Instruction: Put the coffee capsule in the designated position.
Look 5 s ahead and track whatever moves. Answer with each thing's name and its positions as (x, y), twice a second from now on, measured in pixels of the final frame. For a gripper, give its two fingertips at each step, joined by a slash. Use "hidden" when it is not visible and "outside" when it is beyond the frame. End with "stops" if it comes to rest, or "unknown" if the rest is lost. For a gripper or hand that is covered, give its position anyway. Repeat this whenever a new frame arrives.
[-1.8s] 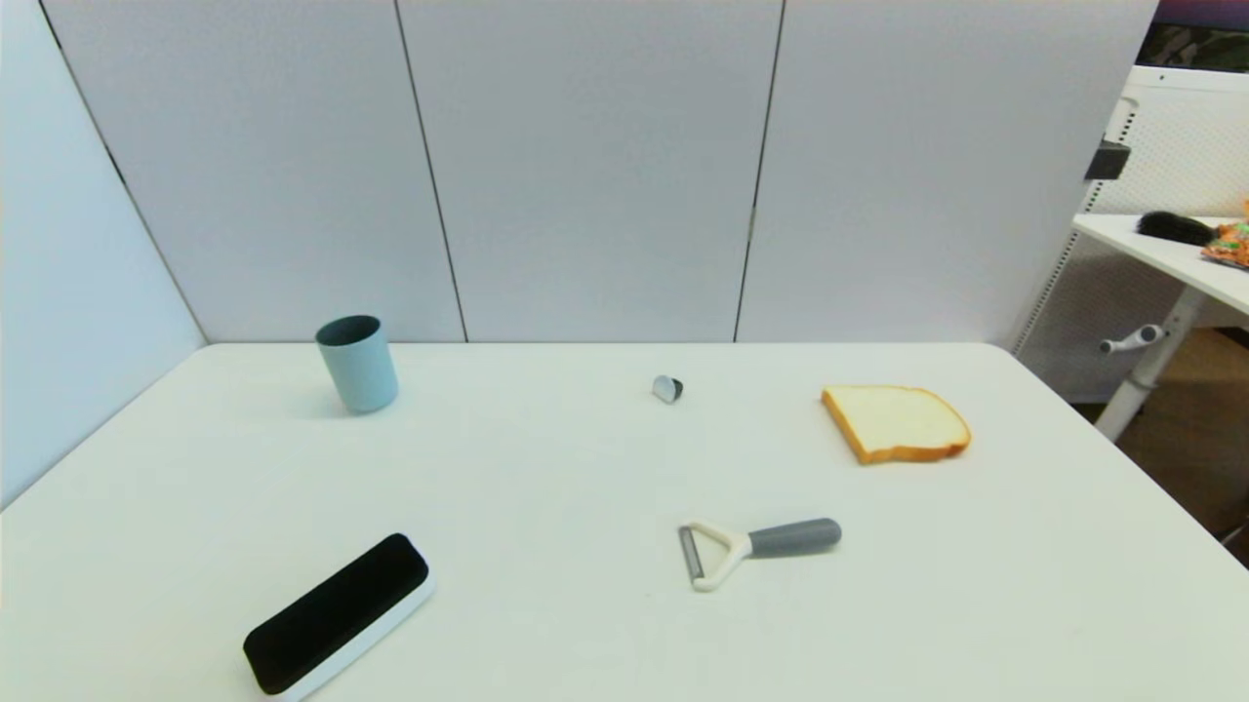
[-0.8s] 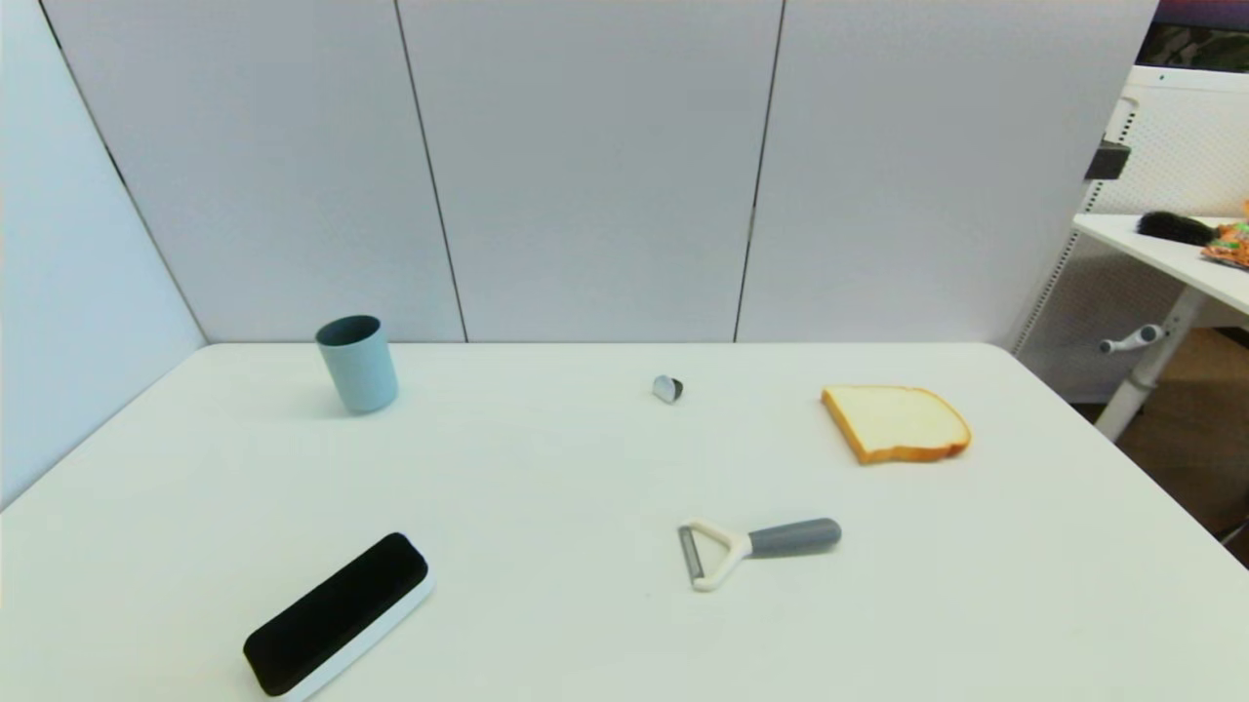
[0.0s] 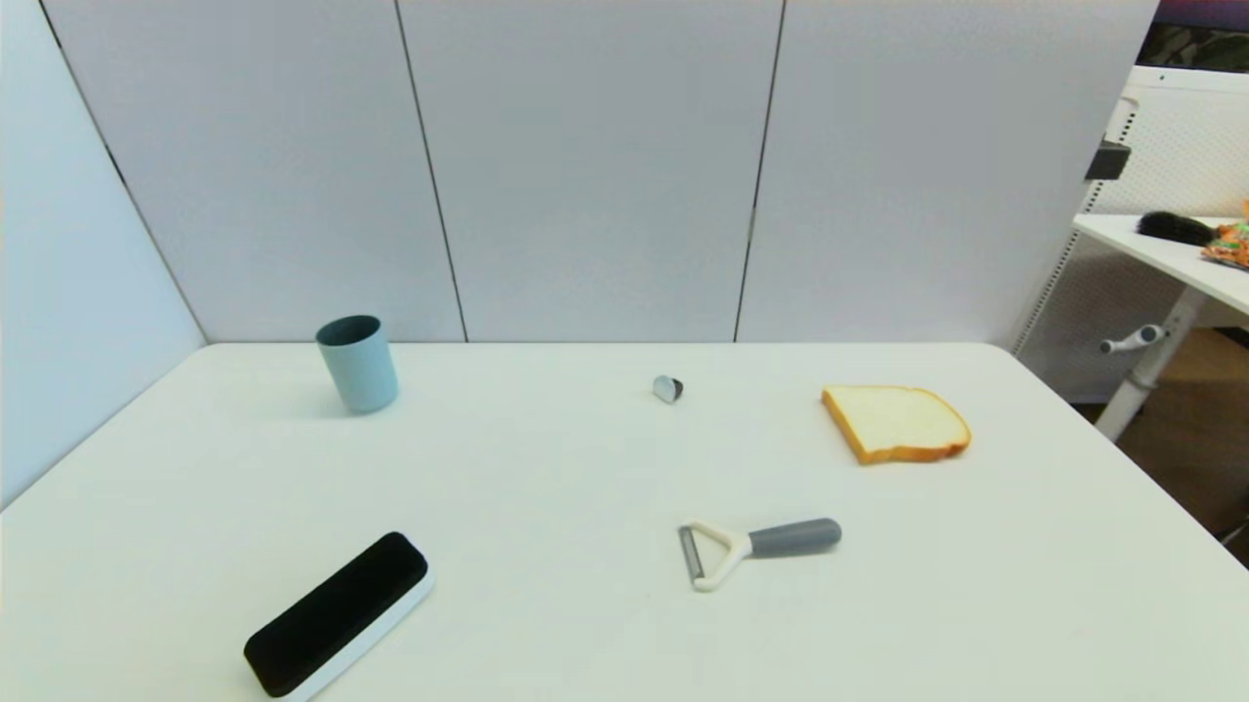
robot's left gripper: outside outside/(104, 685) (203, 396)/(302, 469) (422, 353)/(489, 410) (536, 335)/(591, 383) (603, 327)/(657, 368) (642, 339)/(696, 375) (645, 357)/(698, 392) (657, 354)/(710, 389) (665, 359)/(717, 395) (665, 359)/(718, 396)

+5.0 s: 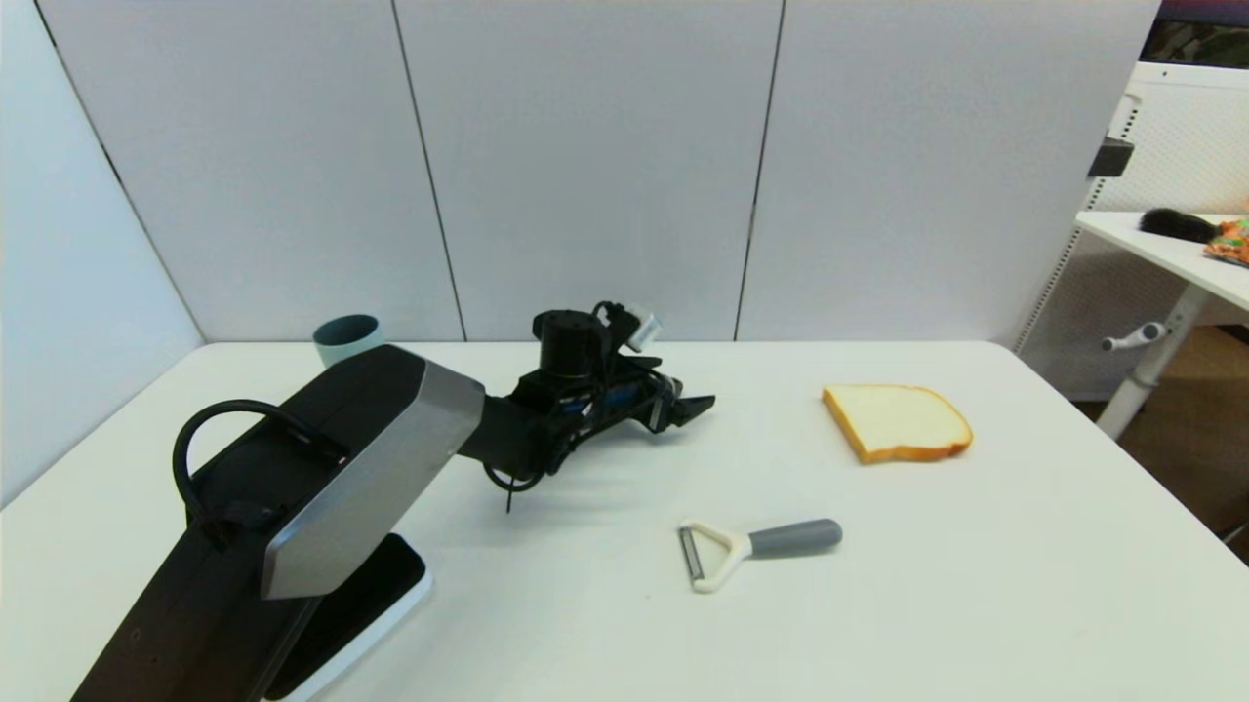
coffee capsule: (667, 390) (667, 390) (667, 390) (667, 390) (666, 387) (661, 375) (569, 405) (456, 446) (455, 476) (482, 503) (496, 528)
robot's left gripper: (665, 359)/(718, 396) (660, 369)/(711, 407) (659, 367)/(711, 405) (663, 369)/(707, 400) (677, 381)/(693, 392) (675, 372)/(691, 383) (605, 366)/(623, 379) (468, 434)/(488, 452) (464, 490)/(483, 516) (500, 501)/(518, 526) (512, 524)/(529, 547)

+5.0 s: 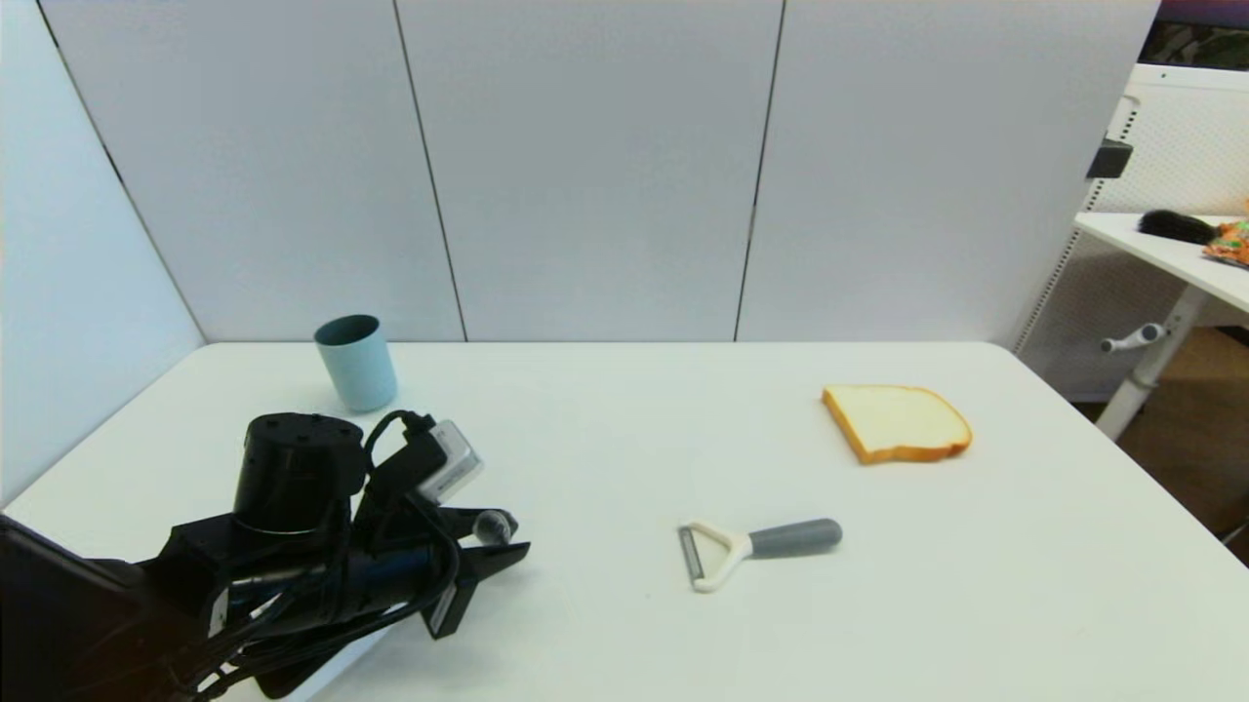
coffee capsule: (496, 528) (494, 538) (492, 537) (492, 541) (492, 549) stops
robot's left gripper: (512, 524)/(529, 547) (511, 533)/(528, 556) (510, 533)/(526, 557) (502, 521)/(535, 567) (480, 494)/(528, 564) (354, 452)/(422, 555) (34, 477)/(154, 591) outside/(76, 662) outside outside outside

